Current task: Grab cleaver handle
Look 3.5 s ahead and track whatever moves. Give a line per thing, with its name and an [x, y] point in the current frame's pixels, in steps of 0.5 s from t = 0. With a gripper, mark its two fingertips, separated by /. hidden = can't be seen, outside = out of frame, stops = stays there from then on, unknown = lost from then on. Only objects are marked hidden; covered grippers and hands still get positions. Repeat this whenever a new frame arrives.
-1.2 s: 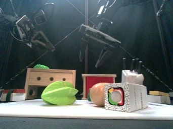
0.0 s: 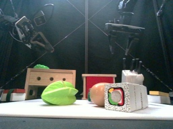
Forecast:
robot's right gripper: [111, 50]/[126, 51] [116, 56]/[130, 56] [115, 60]/[128, 61] [117, 60]/[127, 61] [119, 60]/[125, 61] [123, 59]/[127, 60] [125, 60]/[129, 60] [126, 60]/[130, 60]

